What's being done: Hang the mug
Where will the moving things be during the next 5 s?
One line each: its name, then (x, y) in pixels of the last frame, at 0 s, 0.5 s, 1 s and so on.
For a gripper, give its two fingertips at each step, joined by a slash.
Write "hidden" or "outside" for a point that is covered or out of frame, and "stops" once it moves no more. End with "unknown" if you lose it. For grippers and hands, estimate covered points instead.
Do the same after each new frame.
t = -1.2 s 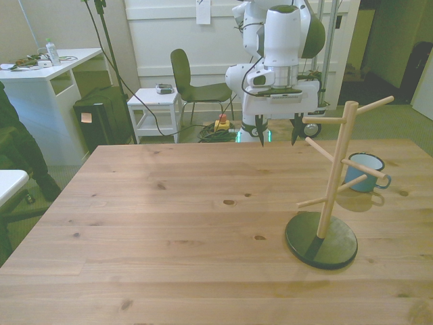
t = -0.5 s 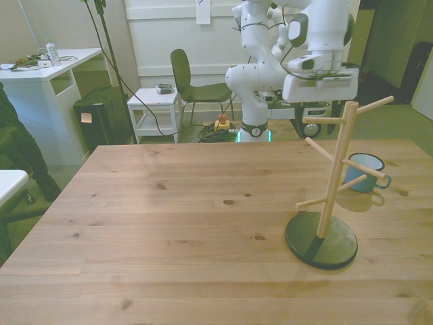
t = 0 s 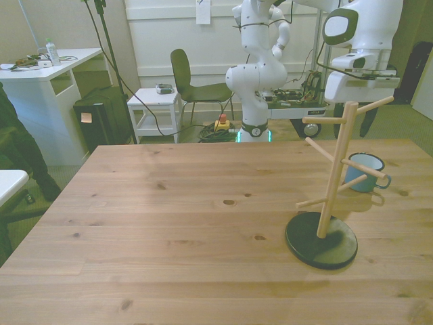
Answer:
blue enamel mug: (365, 173) (365, 173) (365, 173) (365, 173) (364, 174) (361, 174) (354, 169) (352, 160) (354, 156) (352, 157) (349, 160)
robot gripper: (337, 138)/(362, 137) (347, 148)/(369, 146) (356, 157)/(377, 156) (362, 163)/(379, 162) (362, 166)/(374, 164) (362, 168)/(369, 166) (362, 165)/(365, 164) (362, 157)/(366, 156) (366, 154)/(369, 154) (364, 155)/(368, 155) (362, 158)/(366, 158)

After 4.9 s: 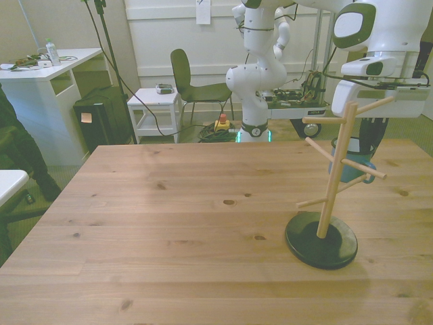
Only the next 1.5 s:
blue enamel mug: (350, 160) (341, 161) (332, 163) (327, 164)
robot gripper: (363, 158)/(367, 158) (355, 159)/(359, 159) (347, 161)/(351, 161) (342, 162)/(346, 162)

